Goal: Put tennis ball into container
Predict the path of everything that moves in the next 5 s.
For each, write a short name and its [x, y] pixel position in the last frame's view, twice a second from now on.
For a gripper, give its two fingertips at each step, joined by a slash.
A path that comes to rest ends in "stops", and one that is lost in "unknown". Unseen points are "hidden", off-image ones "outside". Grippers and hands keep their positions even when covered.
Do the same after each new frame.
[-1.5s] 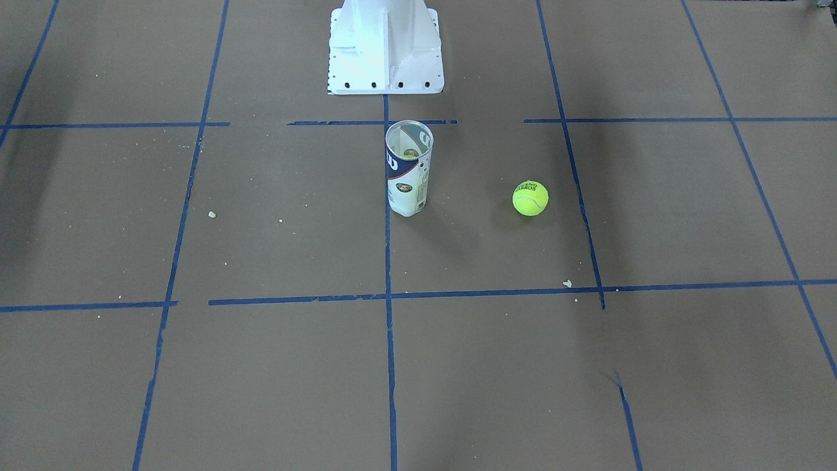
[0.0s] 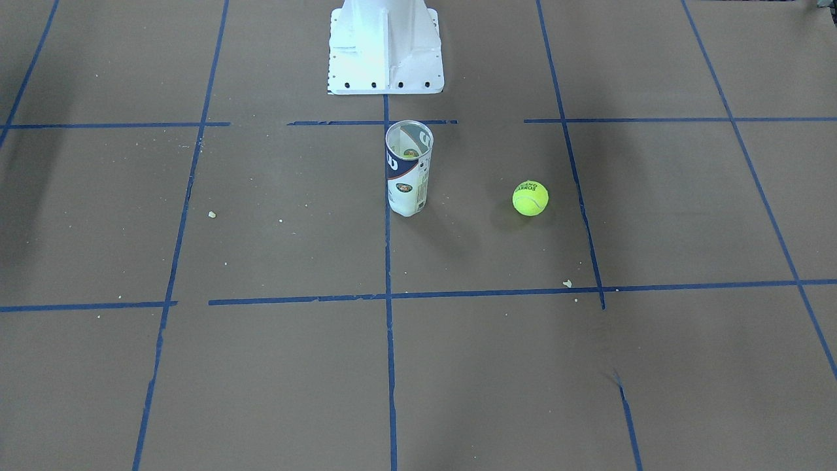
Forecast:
yellow tennis ball: [530, 198] [530, 198] [530, 198] [530, 198] [530, 198] [530, 198] [530, 197] [530, 197] [530, 181] [530, 147] [483, 128]
robot's left gripper: outside outside/[806, 171] [753, 186]/[703, 183] [656, 192]/[610, 192] [591, 194]/[548, 196] [568, 198]/[527, 203] [553, 197]/[513, 202] [548, 199]/[511, 204] [540, 190]/[512, 193] [543, 156]/[511, 162] [504, 114]/[468, 122]

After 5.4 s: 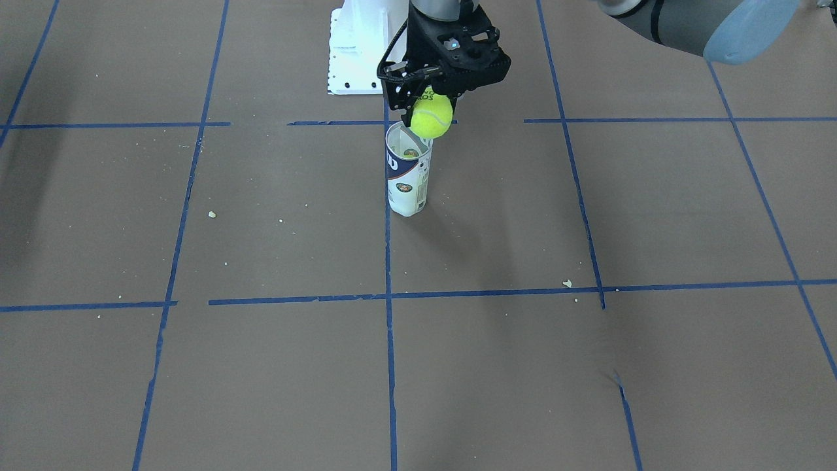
yellow tennis ball: [430, 115] [419, 128] [412, 138] [410, 146] stops
robot's left gripper: [447, 127]/[410, 138] [431, 133]/[396, 145] [437, 129]/[390, 144] [453, 124]/[399, 135] [564, 166]/[506, 164] [737, 190]/[676, 180] outside/[810, 175] outside outside stops

